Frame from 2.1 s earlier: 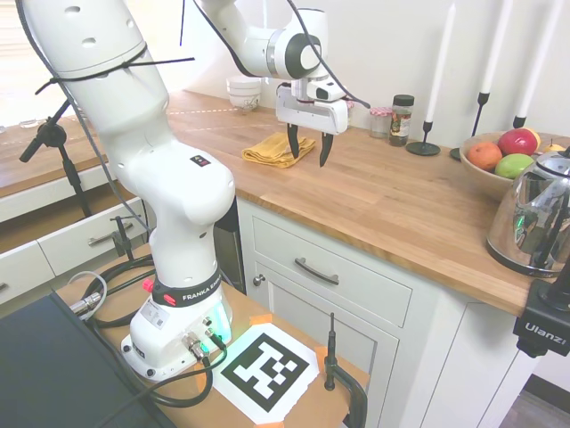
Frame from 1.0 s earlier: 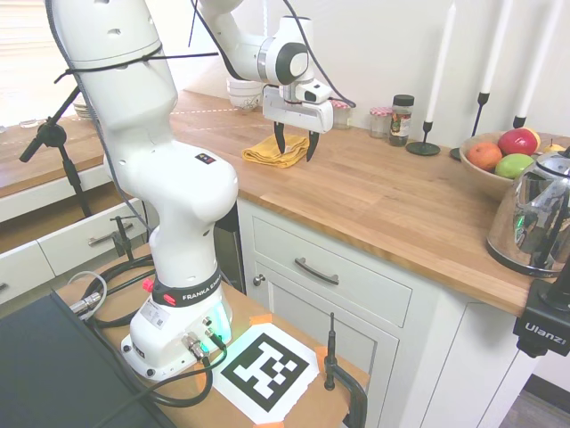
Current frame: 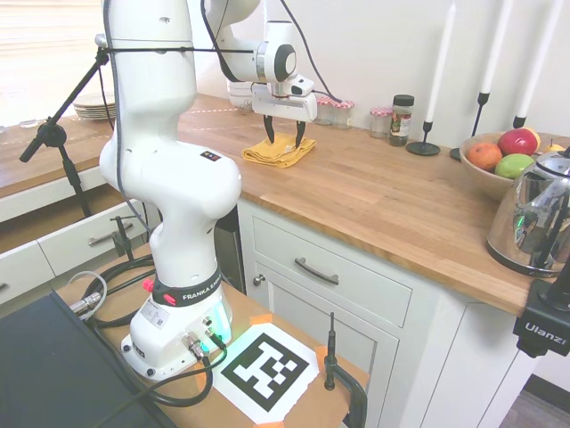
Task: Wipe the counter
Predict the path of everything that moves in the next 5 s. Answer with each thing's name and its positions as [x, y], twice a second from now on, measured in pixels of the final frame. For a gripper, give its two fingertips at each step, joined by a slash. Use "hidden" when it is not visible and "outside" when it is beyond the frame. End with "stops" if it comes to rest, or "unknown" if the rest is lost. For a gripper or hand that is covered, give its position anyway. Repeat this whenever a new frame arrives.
gripper: [298, 143]/[275, 139] [297, 141]/[275, 137] [296, 142]/[274, 138] [297, 145]/[276, 141] [296, 145]/[278, 142] [292, 143]/[281, 141] [286, 137]/[283, 137] [285, 135]/[285, 135] [285, 135]/[285, 135] [286, 136]/[283, 136] [291, 137]/[279, 135]

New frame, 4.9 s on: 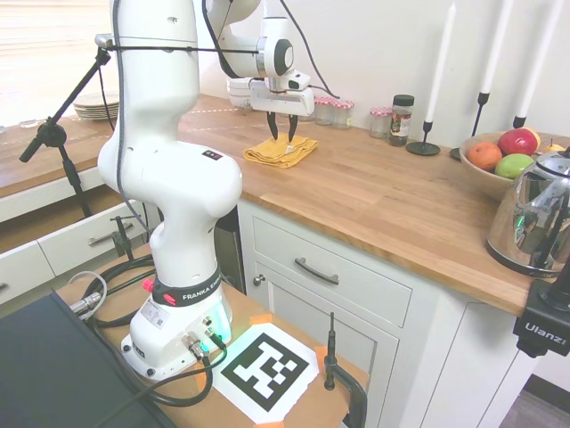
yellow folded cloth: [281, 150] [281, 150] [281, 150] [281, 150] [281, 150] [282, 150] [286, 150] [291, 150] [304, 152] [324, 156] [358, 168]
gripper: [288, 137]/[281, 135] [294, 138]/[276, 135] [298, 143]/[276, 139] [298, 149]/[276, 145] [299, 150]/[277, 146] [299, 150]/[278, 146] [296, 150]/[284, 147] [293, 149]/[289, 148] [300, 150]/[299, 150] [327, 156]/[326, 155] [362, 167]/[360, 166]

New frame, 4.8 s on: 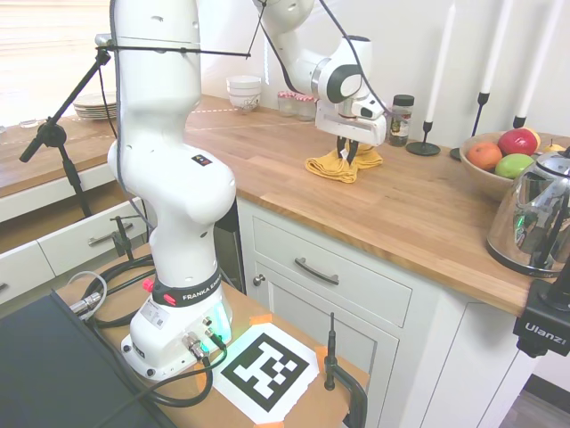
yellow folded cloth: [344, 162] [379, 176] [393, 184] [404, 189] [397, 185] [390, 182] [361, 170] [323, 159] [298, 152] [285, 149] [281, 147]
gripper: [347, 162]/[345, 161] [382, 175]/[380, 174] [406, 188]/[404, 187] [409, 189]/[407, 188] [409, 189]/[407, 188] [403, 185]/[401, 185] [365, 169]/[363, 169] [324, 157]/[323, 157] [299, 151]/[297, 151] [286, 147]/[284, 147] [283, 147]/[282, 147]

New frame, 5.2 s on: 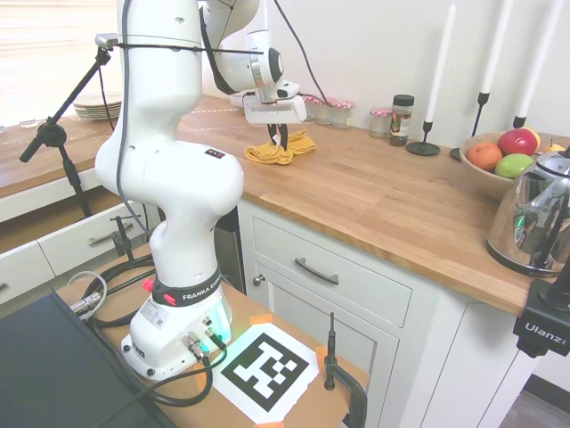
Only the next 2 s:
gripper: [283, 147]/[282, 147] [286, 146]/[284, 146] [292, 144]/[283, 144] [297, 144]/[279, 143] [296, 137]/[275, 135]

